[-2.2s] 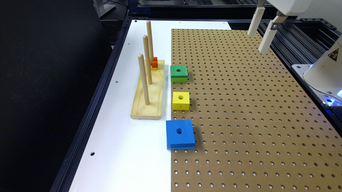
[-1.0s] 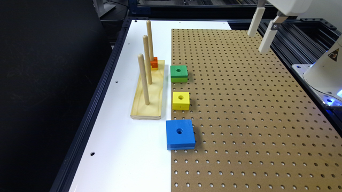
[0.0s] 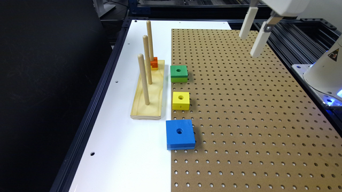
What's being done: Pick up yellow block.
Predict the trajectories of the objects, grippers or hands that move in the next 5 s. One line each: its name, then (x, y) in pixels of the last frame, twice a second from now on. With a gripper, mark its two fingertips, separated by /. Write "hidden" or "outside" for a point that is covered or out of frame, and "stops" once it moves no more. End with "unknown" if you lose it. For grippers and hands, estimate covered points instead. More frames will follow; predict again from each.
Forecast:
white robot gripper: (254, 56)/(242, 37) (248, 62)/(237, 42) (243, 67)/(232, 46) (237, 72)/(226, 50) (230, 76)/(221, 53) (218, 76)/(211, 54) (209, 74)/(204, 53) (205, 77)/(200, 56) (201, 84)/(197, 63) (197, 90)/(194, 69) (193, 95)/(191, 74)

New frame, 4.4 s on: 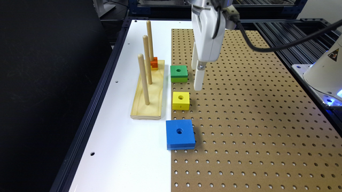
white robot gripper: (198, 89)/(194, 68) (194, 94)/(191, 73) (190, 98)/(188, 77) (186, 103)/(185, 82) (185, 108)/(184, 86) (184, 109)/(184, 87) (183, 113)/(183, 91) (182, 111)/(182, 92) (181, 110)/(181, 93) (181, 108)/(181, 91) (181, 105)/(181, 88)

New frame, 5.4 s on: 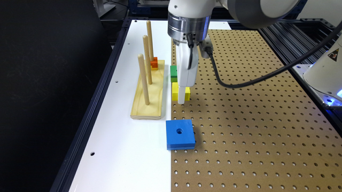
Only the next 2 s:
yellow block: (181, 91) (182, 81) (184, 71) (186, 61) (186, 57)
white robot gripper: (181, 102)/(181, 85) (182, 93)/(182, 75) (184, 83)/(184, 65) (186, 73)/(185, 56) (186, 69)/(185, 51)

